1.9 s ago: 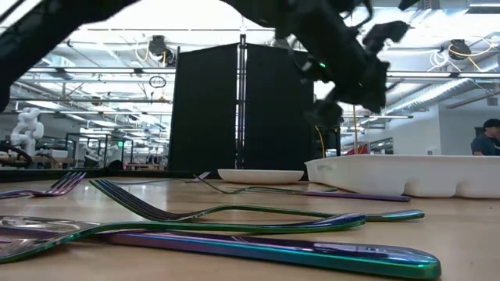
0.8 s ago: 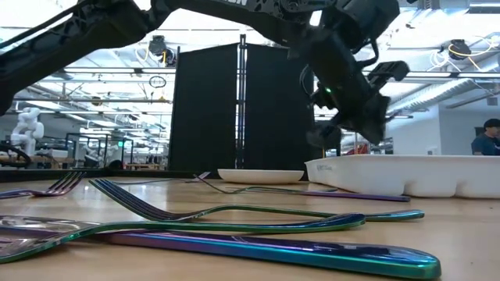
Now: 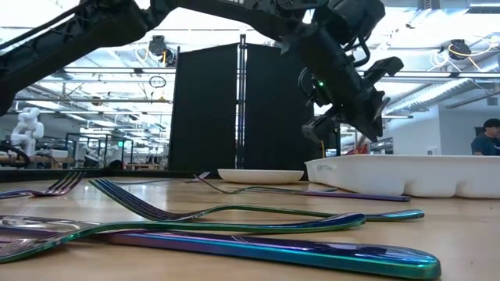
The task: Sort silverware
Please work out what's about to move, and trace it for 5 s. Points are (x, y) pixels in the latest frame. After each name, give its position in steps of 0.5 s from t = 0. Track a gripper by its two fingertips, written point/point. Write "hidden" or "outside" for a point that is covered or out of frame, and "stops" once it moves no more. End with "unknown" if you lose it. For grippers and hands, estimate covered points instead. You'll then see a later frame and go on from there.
robot's left gripper: (377, 125)/(380, 123) (375, 136)/(377, 134) (375, 132)/(383, 124) (371, 134)/(381, 125) (339, 55)/(353, 47) outside outside outside outside outside outside
robot's right gripper: outside outside outside outside outside outside outside outside/(201, 8) (240, 4)/(238, 33) (265, 19)/(257, 42) (279, 32)/(270, 52)

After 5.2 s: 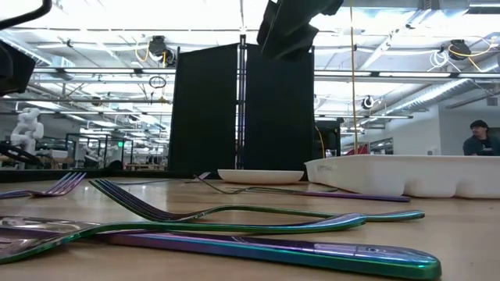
iridescent table knife: (6, 195) (8, 195) (26, 192) (72, 189) (121, 187) (197, 188) stops
robot's left gripper: outside outside (16, 176)/(21, 179) (91, 177)/(90, 180) (142, 178)/(140, 180) (188, 162)/(188, 160) (166, 117)/(164, 113) (144, 146)/(141, 144) (151, 149)/(148, 147) (149, 150)/(145, 148) (188, 149)/(183, 147)
robot's right gripper: (279, 32)/(270, 53) (279, 32)/(270, 53) (282, 24)/(274, 47) outside (299, 12)/(302, 23) (285, 98)/(285, 104) (268, 141)/(268, 143) (241, 168)/(241, 168) (266, 184)/(266, 184) (272, 189)/(272, 189) (271, 190)/(271, 190)

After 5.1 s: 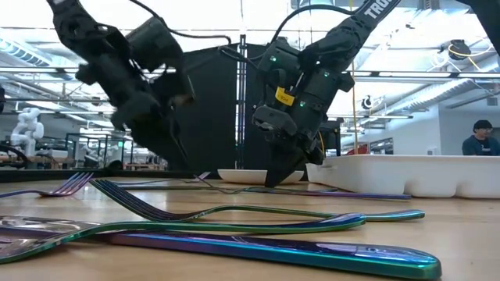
iridescent table knife: (198, 188) (198, 188) (198, 188) (198, 188) (198, 188) (198, 188) (199, 188) (201, 188) (205, 188) (207, 188) (209, 188)
robot's left gripper: (191, 158)/(187, 157) (182, 185)/(181, 186) (190, 176)/(190, 176) (203, 160)/(203, 160) (136, 143)/(136, 143) (128, 167)/(128, 167) (125, 176)/(125, 176) (126, 179)/(126, 179) (123, 183)/(123, 183) (123, 183)/(123, 183) (142, 163)/(142, 163)
robot's right gripper: (271, 190)/(271, 190) (272, 190)/(272, 190) (260, 157)/(260, 157) (257, 150)/(257, 150) (256, 148)/(256, 148) (253, 146)/(253, 146) (225, 129)/(225, 129) (210, 168)/(214, 171) (234, 191)/(235, 191) (244, 199)/(244, 197) (244, 194)/(244, 193)

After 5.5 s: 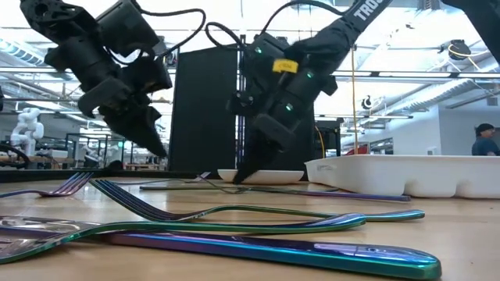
iridescent table knife: (211, 188) (211, 188) (214, 187) (214, 187) (214, 187) (211, 187) (210, 187) (210, 187) (210, 187) (212, 187) (221, 168)
robot's left gripper: (164, 143)/(164, 143) (143, 159)/(143, 159) (138, 172)/(138, 172) (149, 157)/(149, 157) (148, 173)/(148, 173) (131, 183)/(131, 183) (131, 184)/(131, 184) (132, 184)/(132, 184) (132, 184)/(132, 184) (144, 175)/(142, 174) (193, 93)/(193, 90)
robot's right gripper: (235, 178)/(235, 178) (239, 163)/(239, 164) (240, 163)/(240, 165) (240, 163)/(240, 165) (239, 162)/(239, 164) (237, 158)/(236, 161) (261, 173)/(256, 172) (267, 185)/(261, 184) (271, 195)/(266, 193) (275, 194)/(273, 193) (276, 169)/(274, 169)

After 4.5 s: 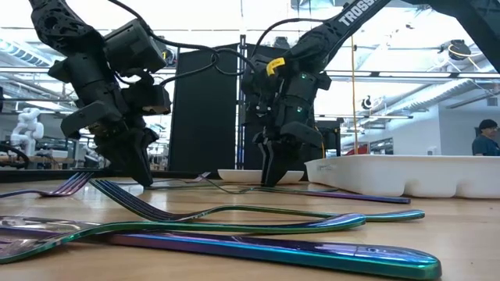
iridescent table knife: (212, 187) (221, 168) (221, 128) (206, 105) (203, 104) (200, 102) (226, 100) (294, 98) (362, 95) (380, 130) (363, 138)
robot's left gripper: (144, 175)/(142, 174) (193, 93)/(193, 90) (204, 105)/(206, 94) (186, 94)/(190, 76) (199, 65)/(200, 47) (204, 71)/(204, 69) (221, 107)/(222, 107) (289, 73)/(289, 72) (371, 89)/(371, 89) (387, 127)/(388, 127) (371, 131)/(372, 130)
robot's right gripper: (275, 194)/(273, 193) (276, 169)/(274, 169) (266, 139)/(264, 139) (244, 104)/(242, 104) (242, 99)/(241, 99) (244, 99)/(242, 100) (323, 69)/(322, 76) (389, 36)/(388, 47) (426, 48)/(417, 58) (417, 40)/(407, 51) (408, 32)/(399, 44)

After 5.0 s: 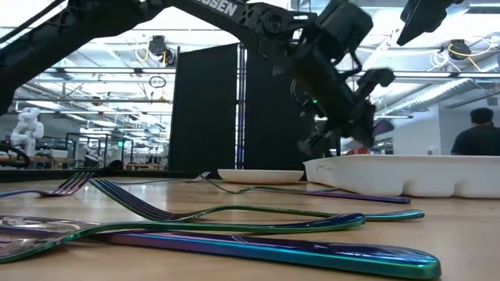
robot's left gripper: (371, 131)/(372, 130) (371, 135)/(373, 133) (371, 136)/(377, 129) (375, 110)/(382, 103) (322, 122)/(323, 120) (330, 137)/(330, 137) (339, 145)/(339, 145) (326, 95)/(326, 95) (260, 44)/(260, 44) (250, 52)/(250, 52) (219, 63)/(219, 63)
robot's right gripper: (408, 32)/(399, 44) (403, 27)/(395, 40) (403, 26)/(395, 40) (404, 26)/(396, 40) (402, 25)/(397, 40) (386, 20)/(384, 35) (383, 16)/(382, 33) (380, 63)/(386, 70) (366, 143)/(366, 143) (361, 163)/(361, 163) (380, 170)/(380, 170)

